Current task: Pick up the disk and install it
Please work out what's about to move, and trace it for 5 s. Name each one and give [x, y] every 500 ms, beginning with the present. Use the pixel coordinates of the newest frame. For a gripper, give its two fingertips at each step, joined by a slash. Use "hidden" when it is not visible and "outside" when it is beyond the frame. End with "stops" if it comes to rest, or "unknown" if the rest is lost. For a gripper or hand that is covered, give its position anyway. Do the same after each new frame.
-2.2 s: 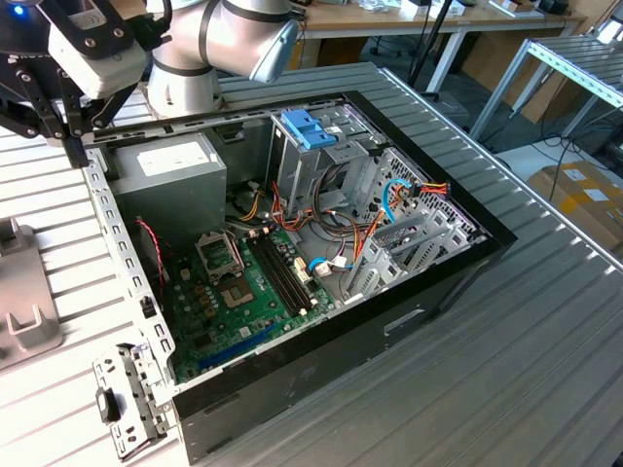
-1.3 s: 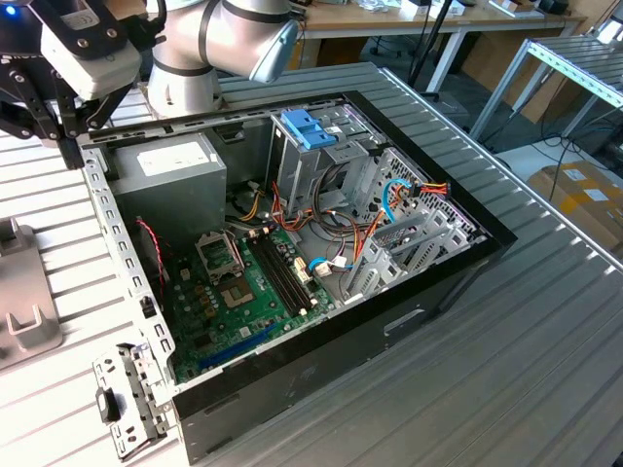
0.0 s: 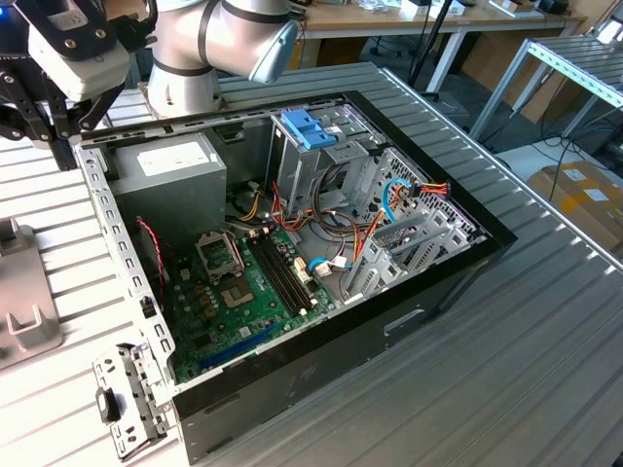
gripper: [74, 169]/[73, 169] [71, 169]/[70, 169] [67, 170]/[67, 170] [63, 171]/[63, 171] [61, 171]/[60, 171] [51, 173]/[51, 173] [45, 175]/[44, 175] [41, 176]/[41, 176] [39, 176]/[38, 176] [36, 177]/[35, 177] [33, 177]/[32, 177]

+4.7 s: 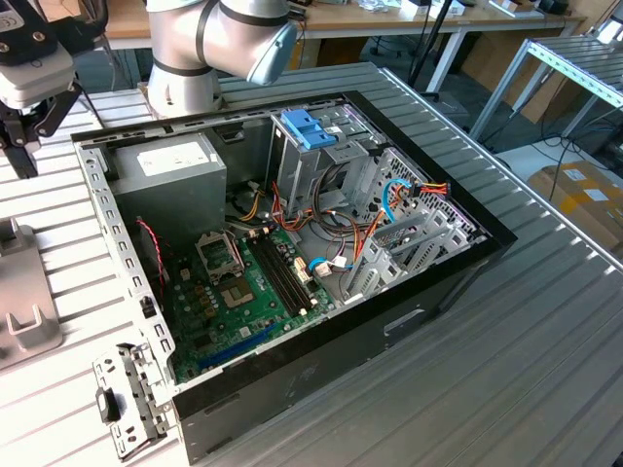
gripper: [35, 177]/[34, 177] [31, 178]/[30, 178] [28, 178]/[27, 179] [25, 179]/[24, 179] [22, 180]/[21, 180] [19, 180]/[18, 181] [16, 181]/[15, 181] [13, 182]/[12, 182] [10, 182]/[9, 183] [7, 183]/[6, 183] [4, 184]/[3, 184]

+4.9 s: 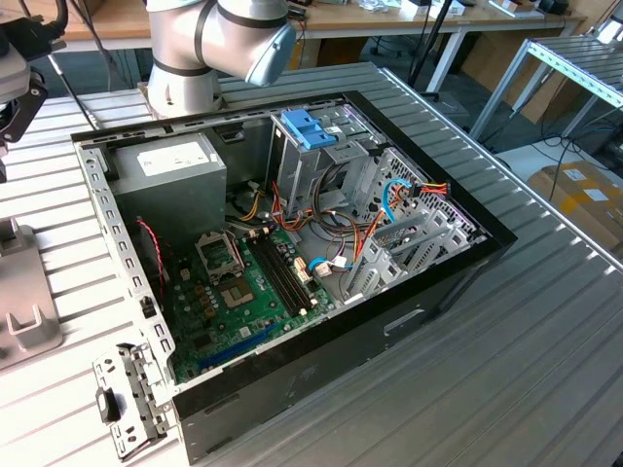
gripper: [4, 184]/[3, 184] [2, 184]/[1, 184] outside outside outside outside outside outside outside outside outside

